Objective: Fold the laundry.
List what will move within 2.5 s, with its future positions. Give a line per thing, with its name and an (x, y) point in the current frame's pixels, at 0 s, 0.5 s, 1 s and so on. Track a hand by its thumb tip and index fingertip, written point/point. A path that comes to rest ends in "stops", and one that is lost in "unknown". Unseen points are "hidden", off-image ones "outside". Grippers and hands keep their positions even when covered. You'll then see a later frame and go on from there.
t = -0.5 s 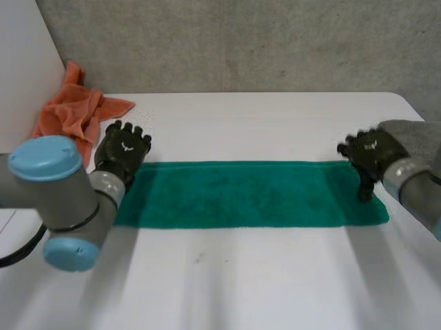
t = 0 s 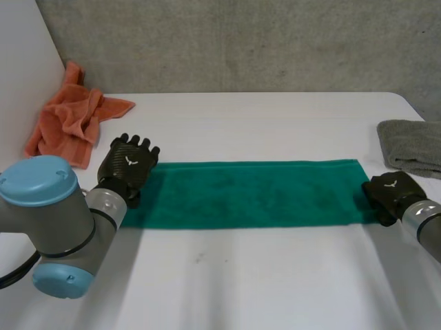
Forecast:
green towel: (250, 194) (271, 200) (279, 202) stops
left black robot hand: (134, 204)/(156, 151) (119, 190)/(138, 132) (107, 185)/(122, 123) (114, 197)/(127, 134) (118, 204)/(134, 142) (118, 205)/(134, 142)
right black robot hand: (385, 222)/(366, 189) (327, 178)/(297, 142) (323, 168)/(301, 122) (422, 236)/(402, 192) (435, 224)/(414, 189) (437, 232)/(422, 190)

